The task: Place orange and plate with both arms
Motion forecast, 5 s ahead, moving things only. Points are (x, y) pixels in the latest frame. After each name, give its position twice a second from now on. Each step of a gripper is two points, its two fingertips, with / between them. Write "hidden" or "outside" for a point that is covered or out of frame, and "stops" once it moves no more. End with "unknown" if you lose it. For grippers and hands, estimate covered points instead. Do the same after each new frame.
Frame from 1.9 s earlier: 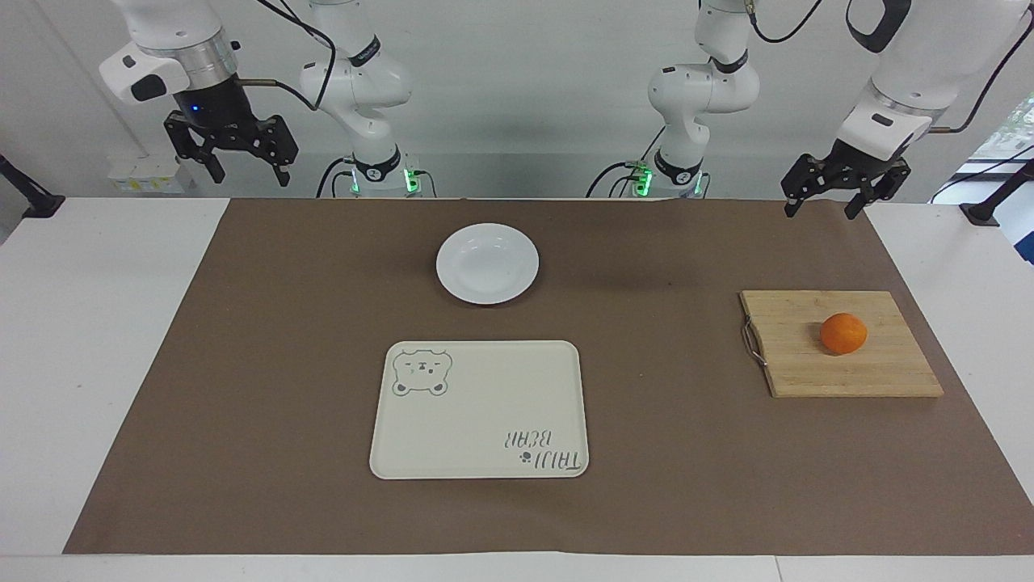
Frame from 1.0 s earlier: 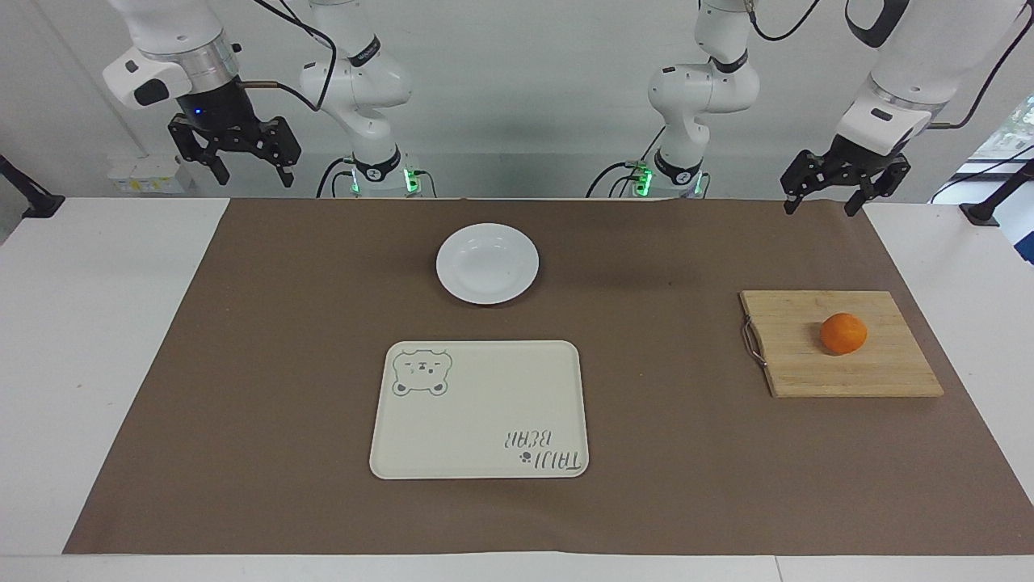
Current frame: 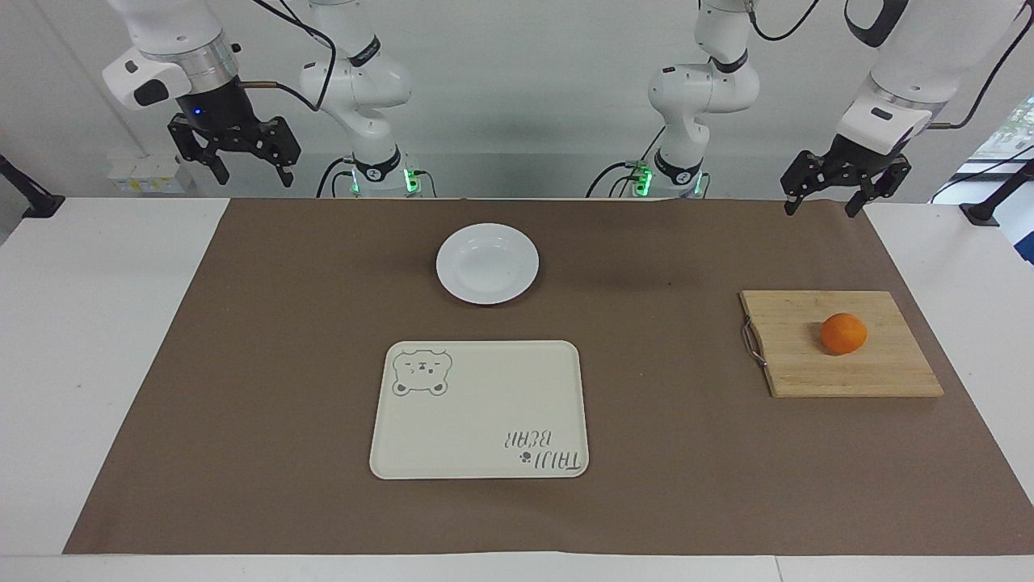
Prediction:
robot's left gripper: (793, 211)/(849, 212) (794, 212)/(851, 213) (798, 221)/(853, 222) (823, 253)/(875, 251) (836, 284)/(885, 281) (844, 313)/(890, 310) (836, 337)/(881, 333) (830, 345)/(874, 341) (827, 344)/(870, 340) (829, 342)/(863, 341) (825, 342)/(861, 344)

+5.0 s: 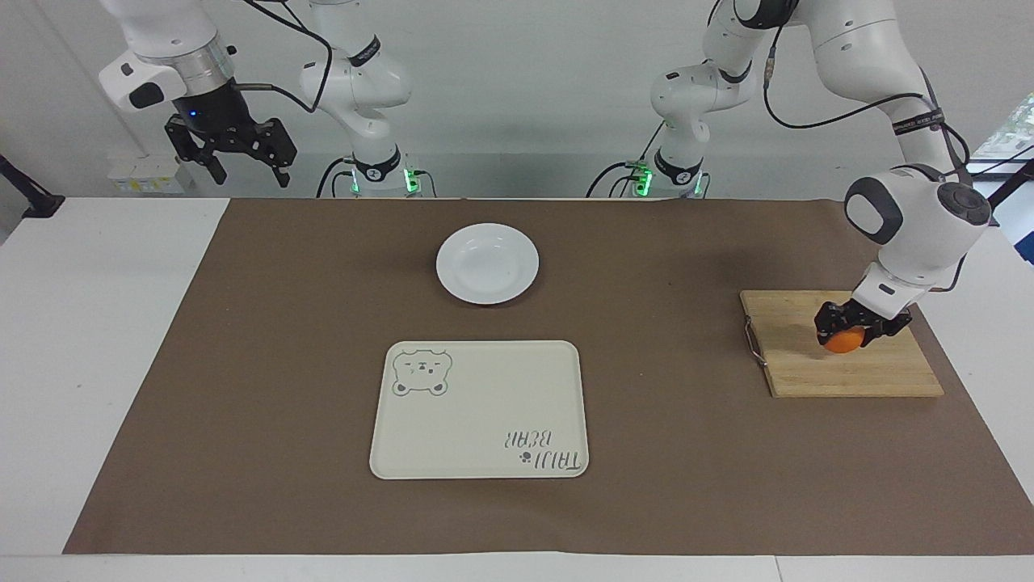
orange: (842, 333) (784, 339) (699, 327) (588, 293) (517, 258) (494, 256) (481, 259) stops
robot's left gripper: (826, 342)/(862, 344) (765, 345)/(803, 352) (677, 327)/(712, 341) (561, 290)/(593, 306) (491, 257)/(524, 268) (468, 257)/(498, 266) (463, 263)/(493, 272) (459, 261)/(498, 273) (489, 267)/(531, 277) (605, 290)/(651, 299) (657, 305)/(705, 309)
robot's right gripper: (224, 179)/(283, 183) (224, 179)/(283, 183) (225, 179)/(283, 183) (224, 179)/(283, 183) (224, 179)/(283, 183) (223, 179)/(281, 183) (222, 178)/(281, 181) (223, 178)/(281, 182) (237, 179)/(292, 180) (299, 191)/(343, 181) (335, 224)/(373, 208)

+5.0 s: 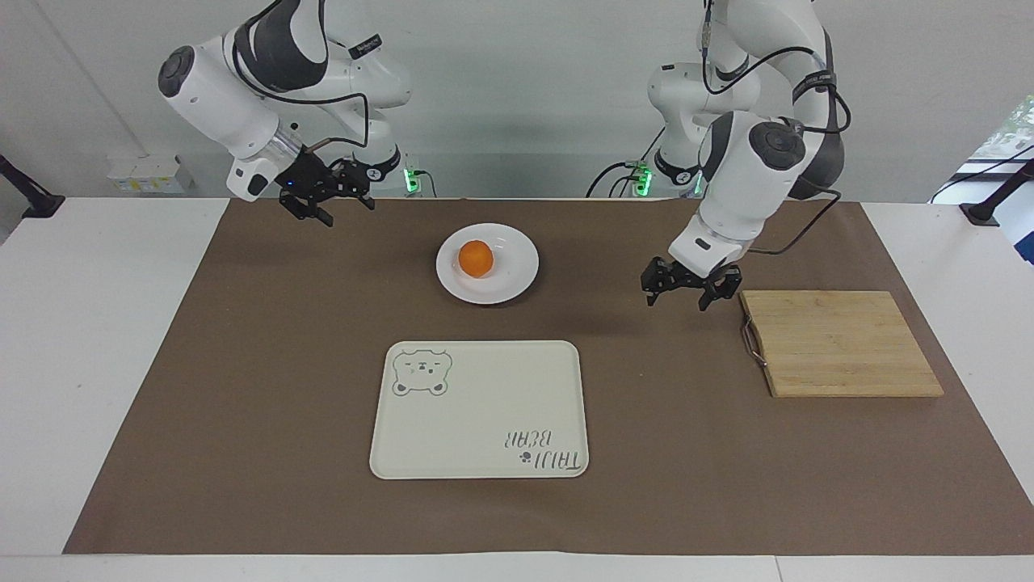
orange: (475, 259) (475, 259) (475, 259) (475, 259) (475, 259) (477, 258) (490, 258) (513, 258) (531, 256) (520, 278) (506, 310)
white plate: (488, 264) (488, 264) (488, 264) (488, 264) (488, 264) (488, 263) (494, 262) (502, 263) (507, 265) (494, 288) (480, 328)
robot's left gripper: (653, 304)/(701, 308) (700, 302)/(749, 303) (730, 270)/(785, 270) (750, 237)/(808, 238) (766, 233)/(822, 232) (774, 228)/(831, 227) stops
robot's right gripper: (334, 223)/(372, 207) (367, 242)/(401, 224) (407, 261)/(438, 245) (420, 266)/(450, 250) (432, 262)/(450, 252) (440, 259)/(446, 256) (446, 256)/(449, 255) (458, 252)/(459, 251) (461, 253)/(462, 253) (446, 272)/(447, 271) (427, 309)/(428, 307)

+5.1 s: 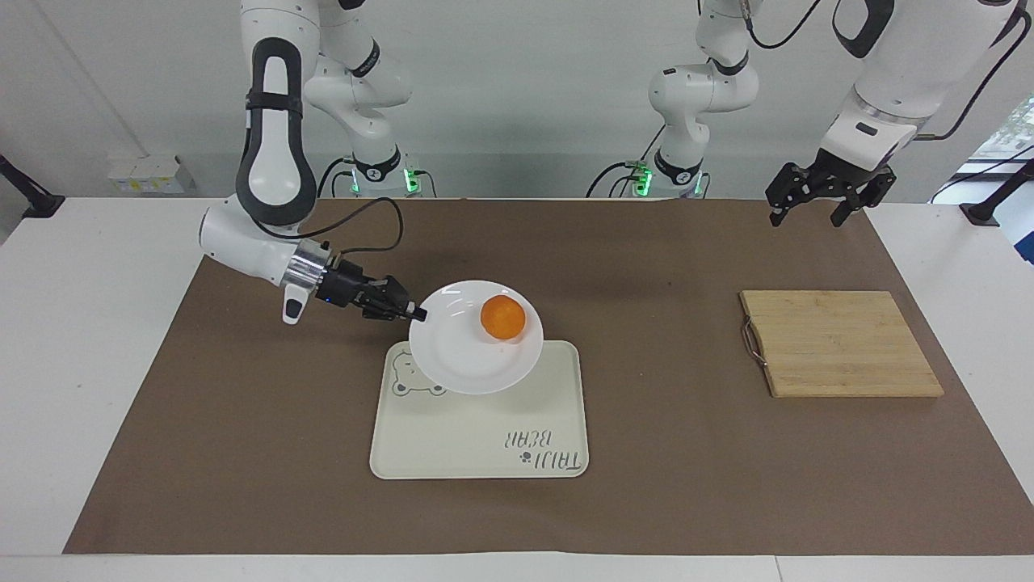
orange: (502, 317) (509, 384) (517, 407) (521, 396) (516, 391) stops
white plate: (477, 338) (480, 400) (488, 412) (493, 404) (488, 401) stops
robot's right gripper: (423, 320)/(424, 319) (427, 376)/(428, 376) (434, 390)/(435, 389) (441, 383)/(443, 382) (433, 382)/(436, 382) (403, 382)/(428, 376) (345, 364)/(391, 359) (285, 303)/(336, 302) (230, 232)/(285, 235) (209, 181)/(268, 185) (219, 175)/(279, 179)

